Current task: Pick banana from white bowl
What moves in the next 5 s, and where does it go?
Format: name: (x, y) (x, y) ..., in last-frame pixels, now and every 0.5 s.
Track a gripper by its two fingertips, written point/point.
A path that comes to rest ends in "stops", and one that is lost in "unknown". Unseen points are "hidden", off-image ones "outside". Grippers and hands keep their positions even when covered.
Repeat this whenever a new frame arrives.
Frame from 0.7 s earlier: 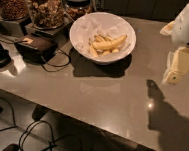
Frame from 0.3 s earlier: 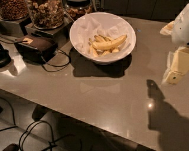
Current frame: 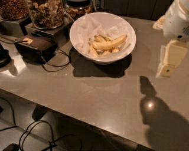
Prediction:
robot gripper: (163, 78)/(159, 75) (159, 72)/(155, 69) (151, 64)/(147, 62) (140, 57)/(137, 55) (130, 49)/(127, 47) (125, 45)/(123, 43) (120, 41)/(119, 38) (119, 40)/(118, 35) (117, 42)/(116, 35) (116, 44)/(115, 37) (115, 47)/(114, 39)

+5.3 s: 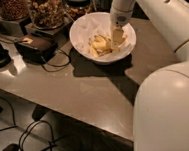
yellow banana: (109, 44) (109, 44) (109, 44) (109, 44) (109, 44) (110, 44) (111, 41) (112, 37) (111, 36) (116, 39) (115, 39)
robot gripper: (114, 49)/(113, 40) (113, 49)/(113, 41) (113, 50)/(112, 42) (112, 50)/(112, 43) (112, 49)/(112, 44) (112, 49)/(112, 43) (113, 47)/(113, 41) (114, 43)/(113, 38) (114, 42)/(113, 37) (119, 46)/(117, 40) (119, 46)/(117, 40)

